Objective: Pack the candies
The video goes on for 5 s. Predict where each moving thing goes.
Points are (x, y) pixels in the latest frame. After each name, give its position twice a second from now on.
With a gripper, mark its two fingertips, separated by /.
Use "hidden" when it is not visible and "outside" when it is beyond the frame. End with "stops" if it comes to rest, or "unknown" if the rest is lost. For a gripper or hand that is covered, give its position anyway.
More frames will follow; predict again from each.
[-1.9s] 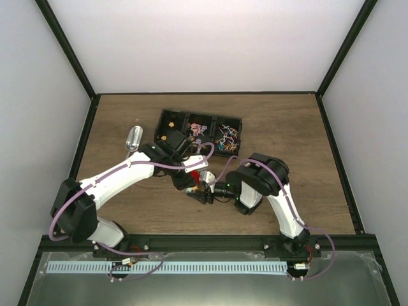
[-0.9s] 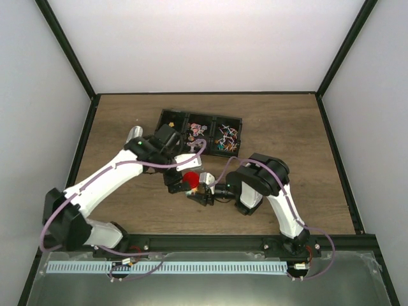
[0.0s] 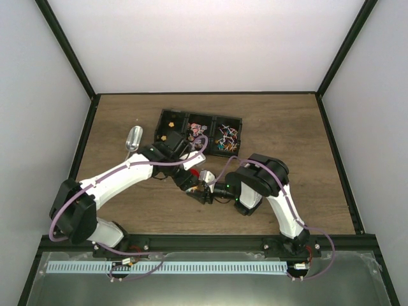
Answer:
robot's left gripper: (187, 170)/(197, 184) (191, 171)/(194, 186) (192, 168)/(185, 190) (186, 167)/(192, 191) (189, 172)/(199, 190) (189, 174)/(196, 187) (192, 171)/(193, 186) (190, 166)/(188, 189) (187, 170)/(195, 191) stops
robot's right gripper: (187, 193)/(192, 179) (187, 193)/(192, 179) (188, 196)/(191, 182) (188, 196)/(192, 182) (188, 195)/(192, 181) (188, 195)/(192, 181) (189, 192)/(193, 179) (188, 195)/(192, 181) (189, 201)/(194, 182) (187, 195)/(191, 179) (186, 192)/(190, 178)

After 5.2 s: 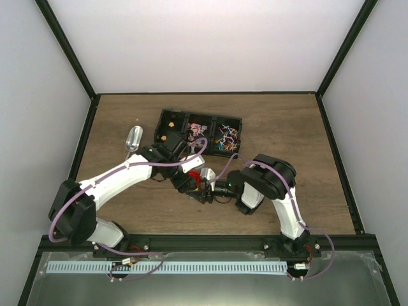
robot's left gripper: (188, 174)/(196, 188) (189, 174)/(190, 189) (188, 168)/(187, 190) (187, 168)/(196, 187) (189, 172)/(195, 187) (193, 174)/(190, 189) (189, 164)/(190, 188) (185, 170)/(196, 187) (189, 171)/(196, 184) (193, 172)/(192, 188) (188, 166)/(187, 189)

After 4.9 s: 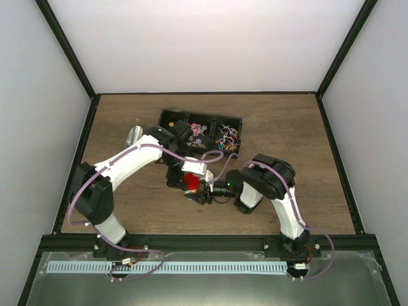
red jar lid: (191, 182) (190, 179) (190, 177) (189, 175) (189, 182) (189, 187) (189, 185) (190, 184) (190, 186) (191, 189) (192, 192)
clear jar of candies: (192, 190) (192, 188) (191, 186) (191, 184) (189, 189) (189, 195) (190, 193) (190, 193) (190, 194) (191, 197) (192, 200)
robot's left gripper: (191, 168)/(186, 190) (185, 164)/(195, 185) (185, 164)/(198, 181) (187, 169)/(196, 182) (187, 174)/(188, 190) (189, 176)/(184, 197) (189, 174)/(191, 195) (191, 177)/(190, 193) (191, 174)/(186, 198) (184, 169)/(183, 194) (175, 155)/(182, 179)
robot's right gripper: (185, 195)/(188, 180) (184, 188)/(188, 174) (183, 187)/(188, 173) (182, 187)/(188, 173) (182, 192)/(185, 178) (184, 200)/(185, 185) (183, 198)/(185, 183) (183, 197)/(186, 182) (185, 201)/(186, 185) (185, 204)/(187, 181) (198, 208)/(199, 183)

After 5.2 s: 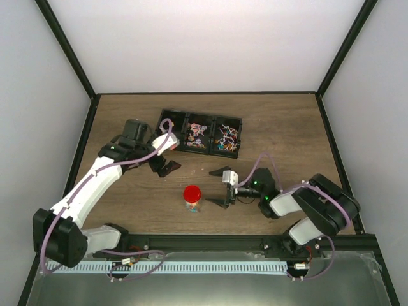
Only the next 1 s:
robot's left gripper: (169, 146)/(180, 166) (139, 110)/(158, 115) (120, 121)/(141, 122)
robot's right gripper: (206, 198)/(210, 173) (225, 147)/(236, 127) (275, 114)/(294, 108)

